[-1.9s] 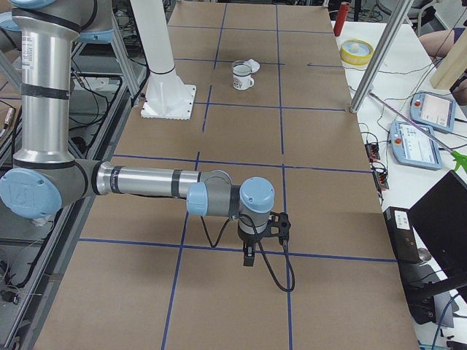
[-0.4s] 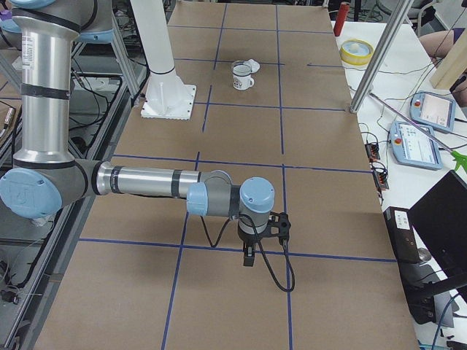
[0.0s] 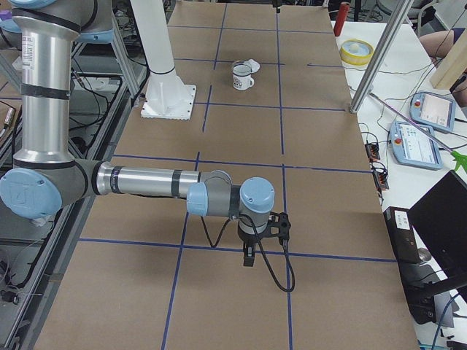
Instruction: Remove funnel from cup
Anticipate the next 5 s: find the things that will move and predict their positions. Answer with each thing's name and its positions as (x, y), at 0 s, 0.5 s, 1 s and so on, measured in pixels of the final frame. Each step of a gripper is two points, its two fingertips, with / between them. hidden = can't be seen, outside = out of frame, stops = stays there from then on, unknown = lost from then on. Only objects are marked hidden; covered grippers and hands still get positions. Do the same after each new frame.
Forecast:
clear funnel: (239, 68) (239, 68) (239, 68) (239, 68) (239, 67) (238, 65) (250, 50) (269, 54) (291, 62) (309, 69) (309, 73)
robot's left gripper: (272, 12)/(276, 17) (265, 38)/(272, 43) (251, 58)/(258, 65) (246, 68)/(252, 76) (243, 74)/(247, 79) (243, 73)/(243, 73) (254, 56)/(254, 57) (287, 51)/(288, 51) (310, 60)/(311, 60) (314, 64)/(314, 64) (312, 66)/(313, 66)

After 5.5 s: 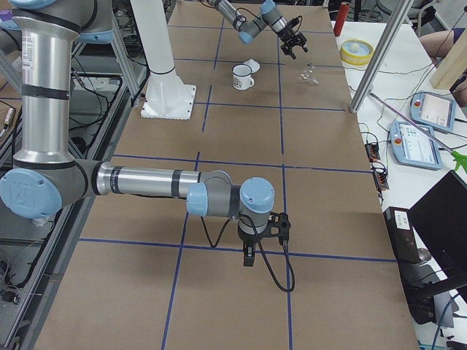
robot's left gripper: (295, 61)/(304, 56) (277, 52)/(288, 50) (262, 49)/(271, 54) (250, 55)/(257, 62) (246, 56)/(251, 63) (246, 57)/(250, 64) (247, 59)/(251, 66) (247, 62)/(250, 67) (247, 62)/(249, 64) (256, 46)/(259, 48) (249, 55)/(253, 57)

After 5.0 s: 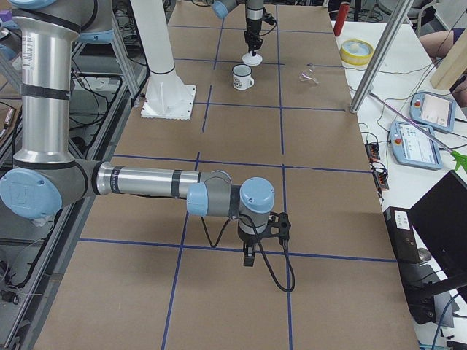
white cup lid: (252, 58) (246, 65) (243, 68) stops
robot's left gripper: (249, 55)/(252, 58) (242, 66)/(245, 69) (240, 66)/(243, 69) (239, 63)/(242, 66) (238, 64)/(241, 68) (238, 65)/(241, 68) (236, 62)/(243, 69) (257, 42)/(263, 50) (275, 5)/(277, 13) outside outside

